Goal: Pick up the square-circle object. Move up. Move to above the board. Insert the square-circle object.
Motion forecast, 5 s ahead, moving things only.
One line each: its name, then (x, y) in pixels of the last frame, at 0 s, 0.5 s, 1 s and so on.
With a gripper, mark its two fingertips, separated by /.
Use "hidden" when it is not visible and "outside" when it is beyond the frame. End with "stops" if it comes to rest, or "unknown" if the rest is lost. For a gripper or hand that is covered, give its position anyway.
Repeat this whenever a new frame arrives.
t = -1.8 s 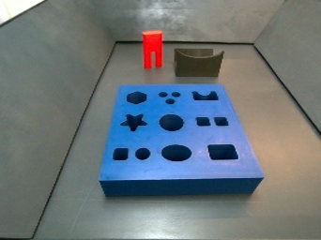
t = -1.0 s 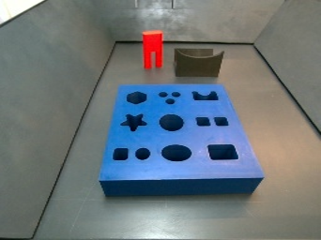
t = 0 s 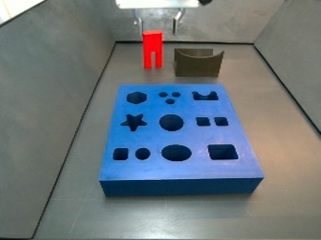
red two-pronged square-circle peg: (153, 48) (154, 48) (154, 48) (155, 48) (156, 46) (154, 35) (147, 14) (139, 7) (140, 2) (145, 1) hidden
gripper: (174, 35)/(144, 36) (171, 46)/(142, 47) (162, 45)/(150, 46) (162, 45)/(150, 46) (163, 45)/(151, 45) (164, 34)/(151, 35) (155, 13)/(142, 12) outside outside outside outside

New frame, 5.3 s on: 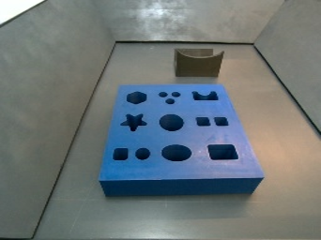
red two-pronged square-circle peg: hidden hidden hidden (152, 51) (145, 78) (137, 105) (134, 114) (131, 123) (126, 124) (123, 125) (128, 129)
gripper: outside outside outside (172, 50)/(137, 54) (161, 82)/(128, 86) (156, 102)/(126, 105) (152, 112)/(123, 115) (148, 120)/(120, 123) (140, 120)/(112, 123) (139, 121)/(111, 123) (147, 126)/(120, 128)

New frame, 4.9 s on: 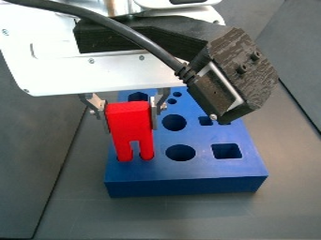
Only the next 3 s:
red two-pronged square-circle peg: (130, 129) (116, 132) (115, 136) (114, 139) (114, 142) (113, 143) (112, 144)
blue board with shaped holes: (182, 142) (169, 140) (167, 141) (165, 141) (165, 141) (163, 141) (162, 140)
gripper: (147, 126)/(120, 128) (133, 132)/(107, 134) (129, 138)/(103, 140) (128, 141)/(103, 142) (129, 141)/(104, 143) (128, 144)/(103, 145) (129, 144)/(105, 146)

